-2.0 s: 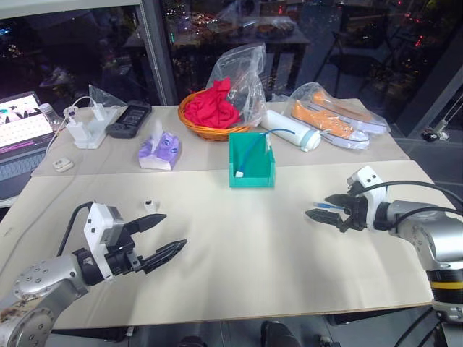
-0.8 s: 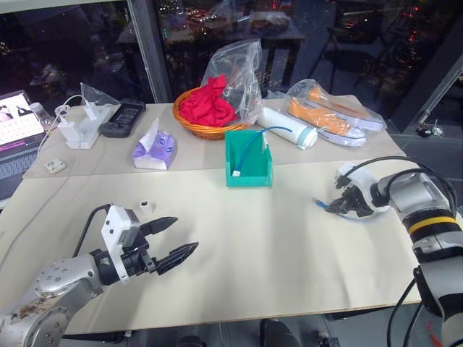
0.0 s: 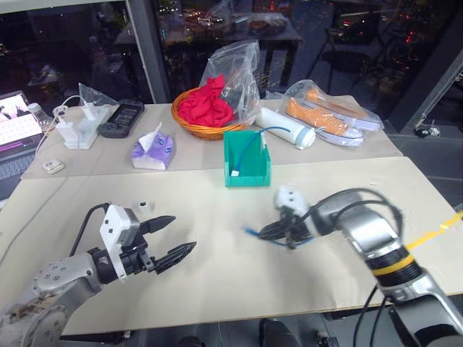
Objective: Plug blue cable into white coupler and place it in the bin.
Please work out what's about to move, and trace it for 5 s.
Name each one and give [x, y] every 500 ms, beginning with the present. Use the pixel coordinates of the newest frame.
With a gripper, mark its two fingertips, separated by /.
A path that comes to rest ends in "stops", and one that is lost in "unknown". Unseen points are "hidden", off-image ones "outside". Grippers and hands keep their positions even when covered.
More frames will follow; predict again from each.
blue network cable: [281, 239] [249, 247] [257, 246] [263, 239] [270, 221] [258, 172] [221, 208] [285, 181] [282, 171] [297, 162] [313, 160]
left gripper: [176, 217]/[197, 242] [183, 227]/[198, 255] [206, 231]/[214, 258] [219, 233]/[221, 248] [225, 231]/[226, 235] [244, 219]/[245, 224] [247, 213]/[247, 218] [245, 218]/[246, 223] [249, 211]/[250, 216] [254, 202]/[256, 206] [265, 199]/[265, 204]
right gripper: [258, 236]/[260, 232] [225, 254]/[226, 249] [246, 236]/[252, 226] [252, 234]/[259, 225] [244, 246]/[249, 245] [254, 189]/[260, 189] [245, 207]/[250, 206] [281, 201]/[282, 192] [269, 202]/[271, 194] [260, 204]/[263, 199] [258, 201]/[260, 196]

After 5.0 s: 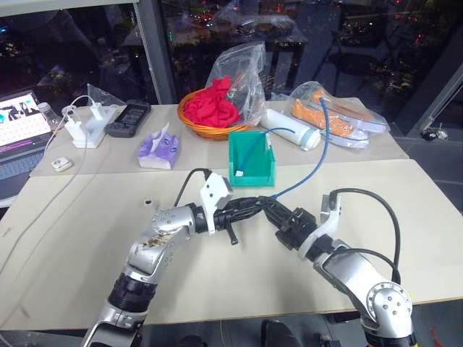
blue network cable: [313, 160] [312, 168] [307, 171] [305, 170] [300, 171] [307, 160] [294, 160] [300, 158] [296, 157] [293, 158] [285, 162]
small white coupler: [149, 207] [149, 207] [149, 207] [149, 207] [149, 207] [149, 207] [150, 207] [150, 207] [199, 208] [240, 227] [255, 235]
left gripper: [265, 199]/[265, 204] [262, 205]/[263, 209] [261, 207]/[263, 211] [261, 206]/[262, 211] [229, 197]/[244, 214] [147, 215]/[174, 215] [135, 217]/[162, 215] [140, 207]/[161, 205] [193, 207]/[205, 211] [236, 227]/[244, 233] [252, 235]/[260, 242]
right gripper: [258, 201]/[260, 196] [263, 201]/[263, 195] [263, 203]/[263, 198] [261, 203]/[261, 197] [259, 204]/[259, 200] [267, 194]/[267, 189] [255, 197]/[255, 192] [260, 194]/[261, 189] [261, 197]/[262, 192] [262, 202]/[263, 197] [260, 211]/[260, 206]

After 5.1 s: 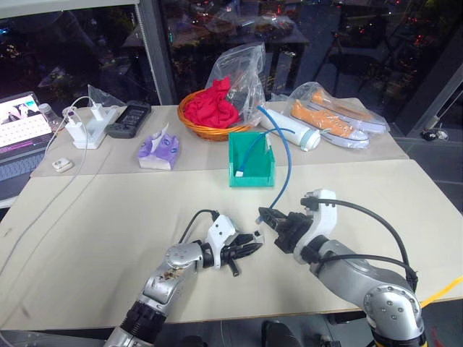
blue network cable: [284, 163] [275, 173] [269, 177] [266, 178] [252, 185] [237, 196] [231, 204] [229, 206] [225, 208] stops
small white coupler: [258, 236] [258, 237] [258, 238] [258, 238] [256, 241] [254, 244] [252, 246] [249, 247] [246, 248] stops
left gripper: [255, 236]/[263, 244] [255, 237]/[263, 245] [255, 237]/[263, 246] [254, 237]/[262, 246] [252, 239]/[260, 248] [250, 242]/[257, 251] [248, 244]/[256, 253] [246, 246]/[253, 254] [243, 247]/[250, 256] stops
right gripper: [259, 213]/[260, 207] [258, 222]/[259, 217] [258, 227]/[257, 220] [258, 228]/[257, 221] [254, 228]/[258, 223] [250, 230]/[257, 227] [247, 232]/[254, 230] [245, 234]/[252, 231] [242, 236]/[249, 233] stops

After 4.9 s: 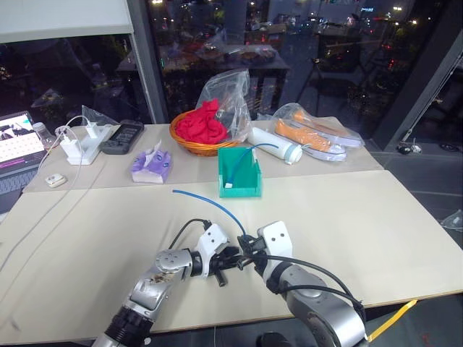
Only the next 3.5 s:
blue network cable: [221, 210] [230, 205] [237, 198] [240, 197] [298, 130] [278, 119] [251, 124] [252, 130]
small white coupler: [242, 250] [250, 247] [255, 243] [256, 242] [260, 198] [252, 176] [246, 167] [251, 169]
left gripper: [239, 249]/[246, 257] [247, 246]/[253, 254] [252, 241]/[258, 249] [251, 223]/[261, 244] [229, 217]/[245, 234] [224, 205]/[242, 220] [217, 193]/[236, 207] [203, 183]/[224, 195]
right gripper: [238, 238]/[245, 235] [246, 234]/[253, 231] [252, 229]/[259, 226] [254, 229]/[261, 226] [268, 187]/[267, 180] [259, 156]/[258, 150] [259, 137]/[272, 133] [294, 140]/[320, 141]

